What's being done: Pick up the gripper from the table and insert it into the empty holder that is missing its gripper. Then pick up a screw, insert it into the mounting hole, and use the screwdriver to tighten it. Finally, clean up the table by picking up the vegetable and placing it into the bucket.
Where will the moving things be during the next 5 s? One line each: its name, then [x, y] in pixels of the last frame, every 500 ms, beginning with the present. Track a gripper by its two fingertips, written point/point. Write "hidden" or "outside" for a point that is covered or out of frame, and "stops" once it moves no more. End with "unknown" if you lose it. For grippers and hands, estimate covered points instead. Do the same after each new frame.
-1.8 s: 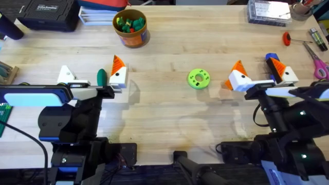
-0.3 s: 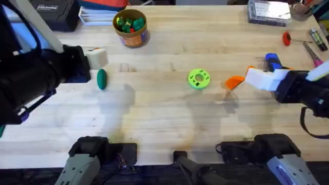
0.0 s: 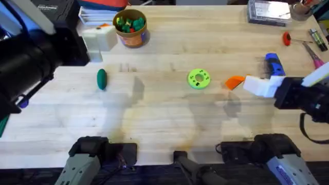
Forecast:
left gripper: [96, 35]/[107, 24] [99, 40]/[113, 32] [76, 50]/[133, 53] [94, 60]/[142, 64] [120, 66]/[161, 86] [123, 67]/[163, 89] [125, 68]/[164, 91] stops
right gripper: [247, 76]/[278, 79] [245, 95]/[274, 97] [245, 95]/[274, 97] [245, 95]/[274, 97] [245, 95]/[274, 97] [245, 95]/[274, 97] [245, 94]/[274, 97] [245, 89]/[275, 91] [243, 72]/[270, 71] [233, 84]/[242, 80] [230, 87]/[231, 83]

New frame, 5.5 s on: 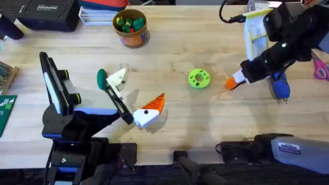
orange gripper finger: [235, 82] [237, 50] [193, 51] [169, 56] [151, 68] [145, 72] [141, 74] [137, 75] [135, 75] [132, 75] [131, 75]
right gripper: [232, 85]/[232, 82] [232, 50]/[233, 51] [190, 50]/[191, 54] [167, 55]/[170, 59] [151, 67]/[155, 72] [145, 70]/[148, 75] [140, 71]/[144, 76] [136, 72]/[140, 77] [134, 72]/[138, 78] [132, 73]/[136, 78] [130, 73]/[134, 79]

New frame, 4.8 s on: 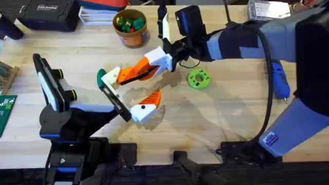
right gripper: [131, 73]/[135, 79] [130, 73]/[134, 78] [129, 72]/[133, 78] [128, 72]/[132, 76] [126, 71]/[130, 75] [123, 71]/[127, 75] [125, 71]/[129, 76] [129, 73]/[133, 78] [128, 74]/[132, 78] [126, 72]/[130, 77] [123, 70]/[127, 75]

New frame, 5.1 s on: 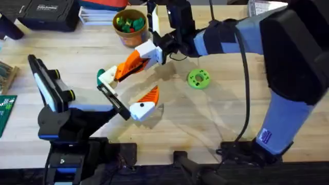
orange gripper finger: [127, 71] [127, 70] [134, 59] [143, 44] [161, 30] [195, 30] [207, 48] [174, 71] [149, 85] [144, 86] [141, 82]
left gripper: [116, 65]/[157, 85] [116, 65]/[158, 85] [124, 68]/[163, 93] [131, 72]/[168, 100] stops
right gripper: [123, 70]/[127, 75] [123, 69]/[127, 74] [130, 58]/[134, 63] [139, 43]/[142, 47] [155, 29]/[158, 33] [189, 29]/[191, 33] [201, 49]/[204, 52] [169, 73]/[172, 75] [146, 86]/[149, 89] [140, 86]/[143, 90] [137, 82]/[140, 86]

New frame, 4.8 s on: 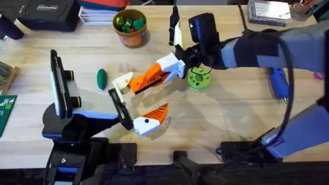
orange gripper finger: [142, 84] [139, 79] [132, 81] [131, 81] [131, 80] [133, 81] [136, 81] stops
left gripper: [133, 72]/[169, 102] [132, 72]/[168, 101] [128, 70]/[166, 97] [127, 70]/[165, 95] [126, 70]/[165, 94] [135, 73]/[166, 97] [147, 77]/[168, 101] [152, 79]/[169, 102] stops
right gripper: [138, 84]/[142, 88] [134, 79]/[138, 83] [126, 81]/[131, 85] [126, 80]/[131, 85] [125, 80]/[131, 84] [126, 74]/[134, 81] [127, 68]/[137, 78] [135, 56]/[145, 62] [154, 43]/[168, 43] [172, 71]/[175, 51] [162, 73]/[163, 48]

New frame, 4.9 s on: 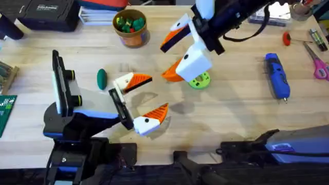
small black screw: [197, 84] [197, 84] [197, 84] [197, 84] [197, 84] [197, 84] hidden hidden hidden [193, 73] [183, 48]
right gripper: [161, 76]/[161, 50] [162, 65]/[171, 42] [188, 56]/[195, 47] [192, 75]/[197, 66] [191, 83]/[196, 74] [192, 87]/[197, 78] [188, 91]/[197, 79] [191, 88]/[198, 81] [196, 84]/[198, 82] [192, 73]/[194, 72] [182, 47]/[184, 46]

